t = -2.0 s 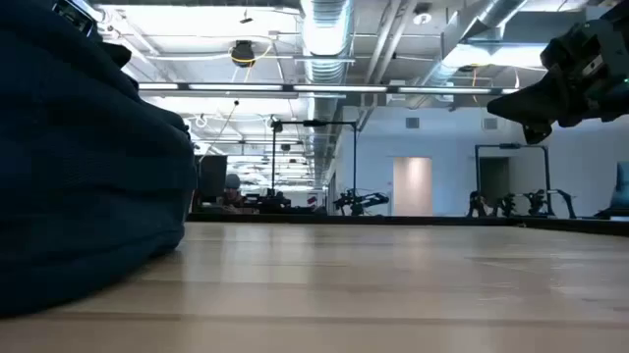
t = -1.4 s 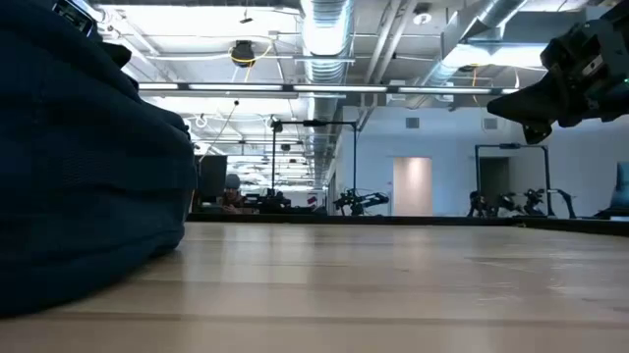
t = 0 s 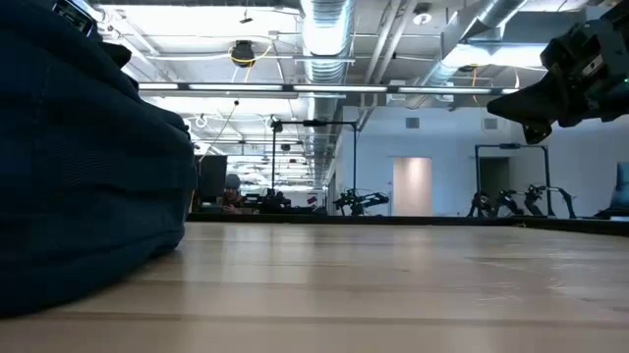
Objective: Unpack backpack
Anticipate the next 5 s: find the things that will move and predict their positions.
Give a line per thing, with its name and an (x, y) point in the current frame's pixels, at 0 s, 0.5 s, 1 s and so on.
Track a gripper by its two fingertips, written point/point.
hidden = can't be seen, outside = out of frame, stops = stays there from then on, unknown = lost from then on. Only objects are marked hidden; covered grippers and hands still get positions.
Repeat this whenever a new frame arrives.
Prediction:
left gripper: (131, 54)/(131, 56) (132, 54)/(132, 56) (139, 55)/(139, 58) (146, 59)/(146, 62) (146, 72)/(145, 75) (145, 75)/(144, 77) (145, 75)/(144, 77) (144, 82)/(142, 85) (143, 92)/(140, 95) (145, 104)/(138, 107) (145, 106)/(138, 110)
right gripper: (487, 106)/(488, 110) (487, 92)/(488, 96) (485, 35)/(486, 39) outside (282, 87)/(285, 91) (284, 109)/(287, 113) (284, 115)/(288, 120) (253, 143)/(261, 153) (206, 160)/(217, 178) (179, 136)/(186, 160) (203, 143)/(209, 155)

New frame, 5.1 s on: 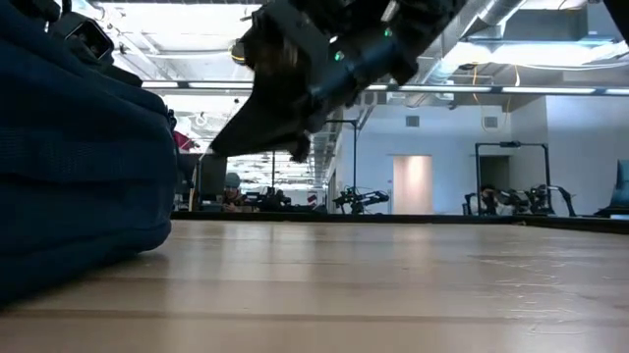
dark blue backpack: (66, 165) (66, 165) (64, 165) (63, 165) (66, 165) (69, 165) (73, 165) (88, 161) (98, 158) (102, 156) (104, 155)
left gripper: (145, 106)/(138, 110) (145, 106)/(138, 110) (145, 117)/(137, 121) (145, 127)/(136, 131) (152, 137)/(141, 141) (159, 147)/(147, 150) (165, 157)/(152, 159) (183, 144)/(174, 146) (192, 141)/(183, 143) (196, 142)/(187, 144) (198, 140)/(189, 142)
right gripper: (210, 146)/(216, 155) (180, 132)/(193, 159) (188, 139)/(197, 156) (196, 145)/(200, 153) (219, 150)/(224, 157) (242, 155)/(248, 161) (265, 160)/(271, 166) (243, 142)/(247, 151) (217, 131)/(222, 150) (217, 119)/(224, 144) (215, 97)/(220, 126)

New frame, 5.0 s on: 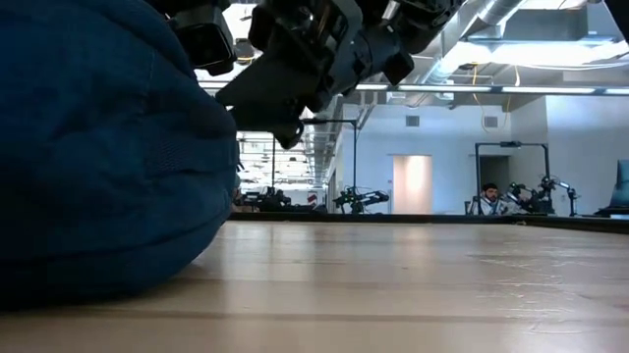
dark blue backpack: (104, 155) (119, 164) (141, 178) (151, 189) (151, 187) (158, 189) (190, 187) (222, 186) (248, 184) stops
left gripper: (198, 140)/(189, 142) (208, 144)/(200, 146) (225, 151)/(217, 153) (240, 159)/(233, 161) (254, 144)/(247, 147) (236, 119)/(232, 122) (232, 114)/(227, 117) (228, 108)/(222, 112) (225, 112)/(218, 117) (229, 157)/(217, 163) (251, 163)/(236, 173)
right gripper: (215, 97)/(220, 126) (241, 111)/(246, 129) (286, 130)/(291, 137) (316, 137)/(323, 144) (298, 113)/(305, 121) (299, 108)/(304, 114) (303, 114)/(308, 119) (307, 119)/(312, 124) (309, 124)/(315, 129) stops

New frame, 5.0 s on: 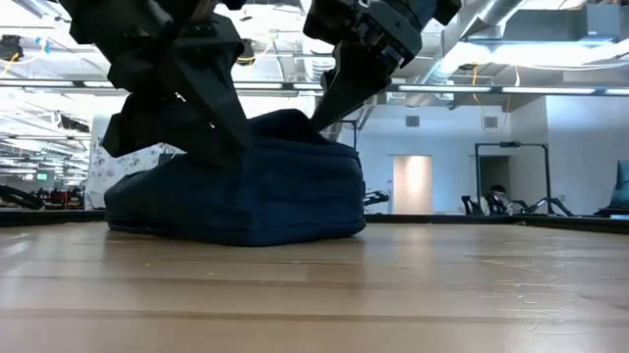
left gripper: (251, 163)/(236, 173) (263, 174)/(251, 177) (234, 166)/(222, 172) (226, 163)/(216, 168) (223, 150)/(215, 157) (244, 130)/(218, 154) (261, 140)/(234, 159) (249, 145)/(226, 161) stops
right gripper: (307, 126)/(313, 132) (307, 133)/(313, 137) (298, 135)/(305, 142) (290, 142)/(297, 147) (290, 144)/(298, 149) (291, 144)/(299, 149) (283, 143)/(291, 148) (286, 154)/(294, 159) (284, 148)/(292, 153) (280, 144)/(288, 149) (275, 141)/(283, 146)

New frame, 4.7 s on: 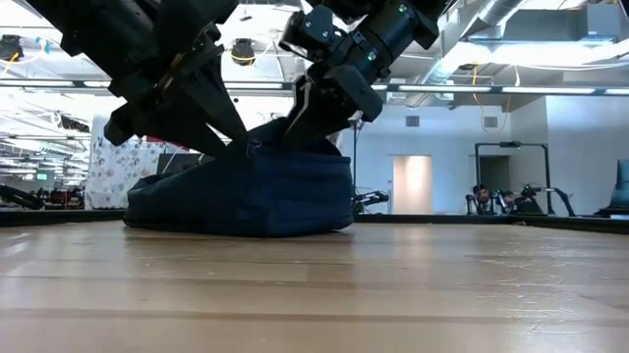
right gripper: (278, 142)/(286, 147) (273, 140)/(280, 145) (269, 138)/(277, 143) (268, 138)/(276, 143) (267, 138)/(275, 143) stops

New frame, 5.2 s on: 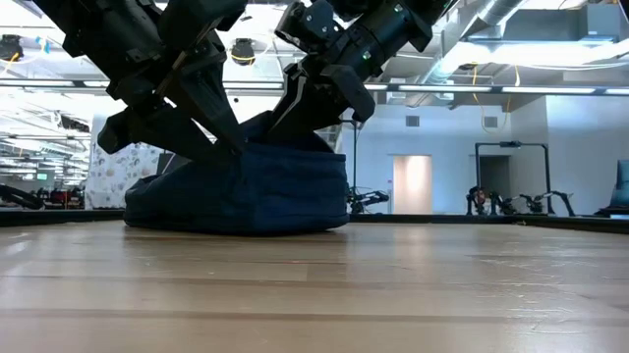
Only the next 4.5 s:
left gripper: (246, 152)/(228, 165) (246, 152)/(228, 165) (247, 152)/(229, 165) (246, 152)/(228, 165) (246, 152)/(228, 165) (246, 152)/(228, 165) (246, 152)/(228, 165) (248, 148)/(229, 162) (267, 139)/(239, 160) (297, 167)/(259, 186)
right gripper: (263, 136)/(271, 141) (263, 136)/(271, 141) (264, 136)/(272, 141) (264, 136)/(272, 141) (264, 136)/(272, 141) (264, 136)/(272, 141) (264, 136)/(272, 141) (265, 137)/(273, 142) (275, 141)/(283, 146) (298, 154)/(306, 159)

